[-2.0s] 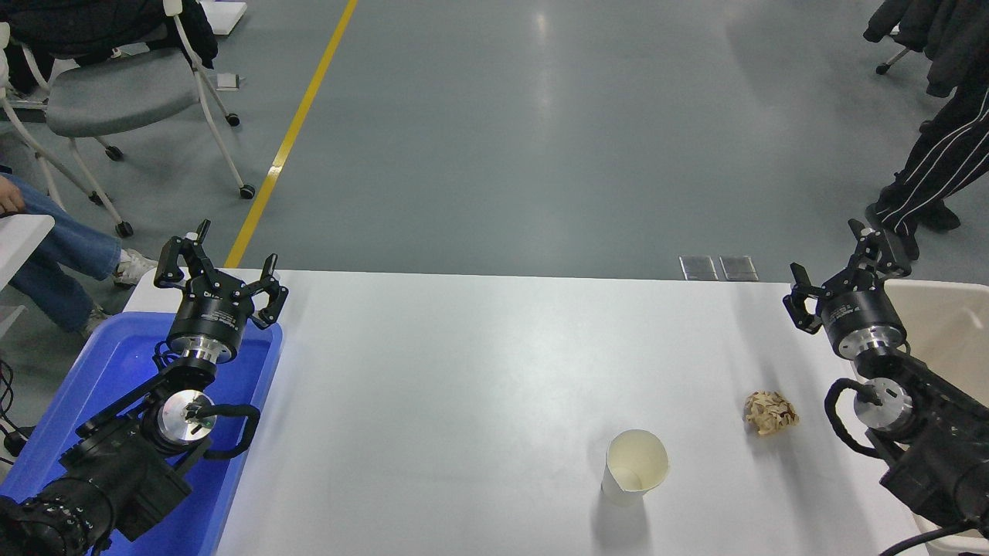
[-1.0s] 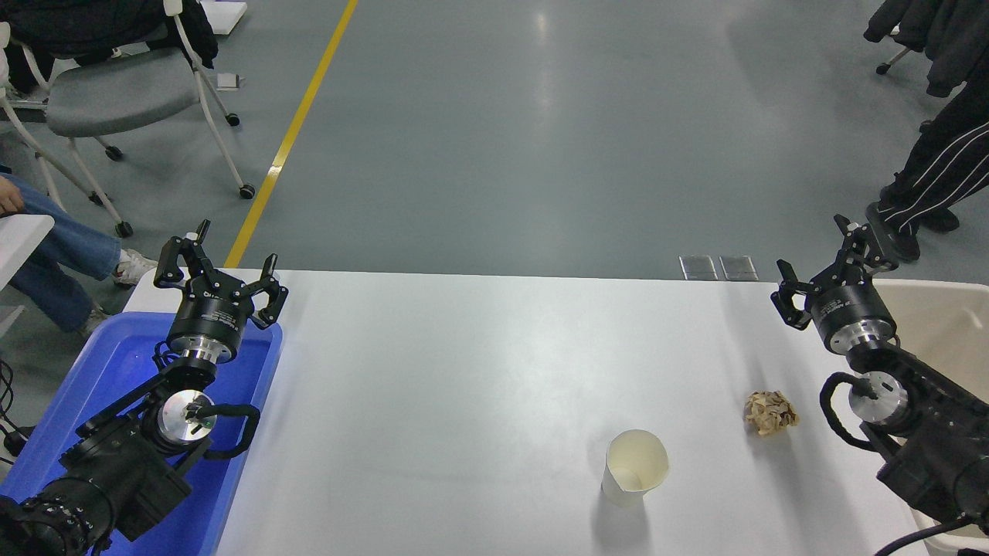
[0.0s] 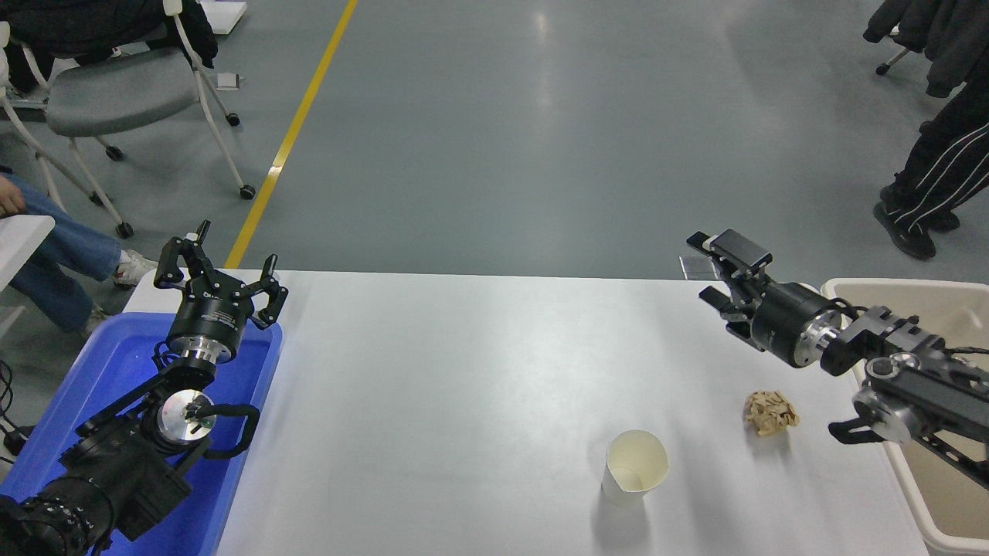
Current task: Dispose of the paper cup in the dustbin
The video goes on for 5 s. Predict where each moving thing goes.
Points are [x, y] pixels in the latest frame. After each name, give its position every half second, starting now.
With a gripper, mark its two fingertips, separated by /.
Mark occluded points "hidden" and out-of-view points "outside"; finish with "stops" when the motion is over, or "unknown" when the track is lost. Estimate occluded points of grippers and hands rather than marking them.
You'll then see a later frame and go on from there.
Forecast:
white paper cup: [634, 466] [634, 466] [634, 466] [634, 466] [632, 468] [627, 470] [628, 438] [658, 330] [656, 295] [659, 270] [784, 229]
right gripper: [702, 293]/[691, 239] [682, 376]/[654, 367] [679, 419]/[650, 436] [667, 426]/[635, 455] [654, 431]/[630, 453] [637, 441]/[628, 447] [645, 413]/[636, 416] [681, 307]/[671, 309] [678, 271]/[667, 271] [682, 248]/[672, 247] [815, 216]/[806, 214]

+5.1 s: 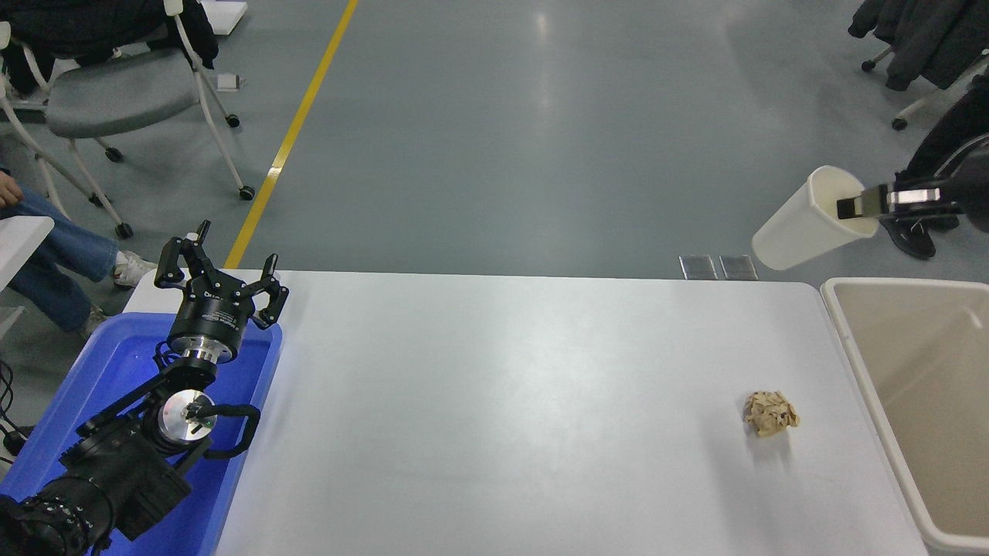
white paper cup: [814, 219] [951, 271] hidden hidden hidden [981, 423] hidden hidden hidden hidden hidden
right gripper: [847, 208]/[838, 207] outside outside outside outside outside [987, 391]/[975, 375] [970, 370]/[959, 352] [909, 330]/[920, 302] [812, 293]/[844, 239] [738, 262]/[781, 215]

